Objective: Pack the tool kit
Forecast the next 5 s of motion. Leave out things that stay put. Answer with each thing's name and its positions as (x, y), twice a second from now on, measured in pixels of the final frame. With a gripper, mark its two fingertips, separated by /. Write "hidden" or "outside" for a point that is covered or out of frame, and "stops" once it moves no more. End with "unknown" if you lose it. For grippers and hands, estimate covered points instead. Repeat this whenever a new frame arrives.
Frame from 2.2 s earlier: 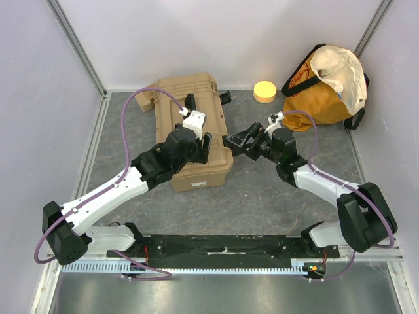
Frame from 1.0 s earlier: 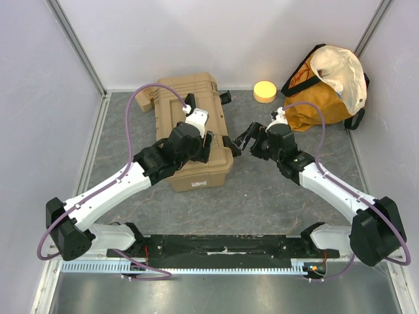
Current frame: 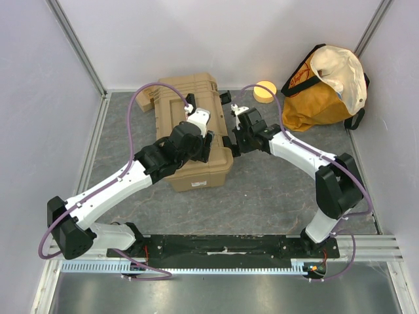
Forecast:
tan plastic tool box: (192, 132) (192, 132) (192, 132) (192, 132) (192, 132) (192, 132) (192, 133) (192, 143) (192, 147) stops
robot's left gripper: (194, 144)/(209, 150) (207, 146)/(218, 151) (207, 145)/(217, 149) (198, 146)/(214, 150) (150, 140)/(173, 138) (153, 144)/(171, 137) (158, 146)/(170, 142) (157, 156)/(167, 154) (155, 165)/(168, 163) (150, 142)/(169, 136) (155, 135)/(171, 128)
robot's right gripper: (239, 149)/(239, 149) (234, 153)/(234, 153) (225, 156)/(225, 156) (246, 144)/(246, 144) (240, 130)/(256, 132) (218, 130)/(229, 130) (210, 136)/(221, 133) (211, 154)/(220, 149) (212, 159)/(224, 155) (251, 125)/(261, 131) (239, 124)/(243, 132)

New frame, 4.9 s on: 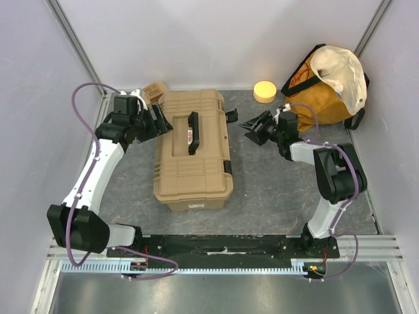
robot's right gripper: (241, 125)/(246, 134) (231, 114)/(232, 123) (227, 111)/(225, 122) (224, 112)/(228, 122) (225, 114)/(230, 122) (231, 116)/(237, 122) (237, 139)/(244, 142) (238, 121)/(249, 126) (232, 120)/(239, 127) (229, 113)/(235, 120) (227, 112)/(235, 118)

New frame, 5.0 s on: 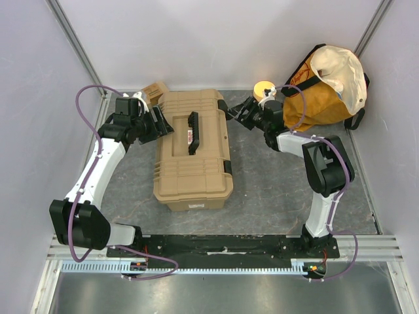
robot's left gripper: (157, 137)/(172, 131) (157, 137)/(172, 131) (157, 137)/(172, 131) (157, 137)/(172, 131) (159, 137)/(173, 132) (162, 138)/(175, 133) (163, 135)/(176, 130) (158, 134)/(175, 128) (121, 137)/(143, 131) (92, 154)/(117, 147) (91, 155)/(117, 148)
robot's right gripper: (227, 112)/(235, 118) (226, 113)/(233, 118) (235, 114)/(243, 117) (236, 125)/(237, 125) (234, 120)/(234, 120) (226, 124)/(226, 124) (221, 127)/(221, 127) (253, 118)/(259, 120) (292, 118)/(315, 126) (354, 135)/(379, 150) (360, 137)/(385, 153)

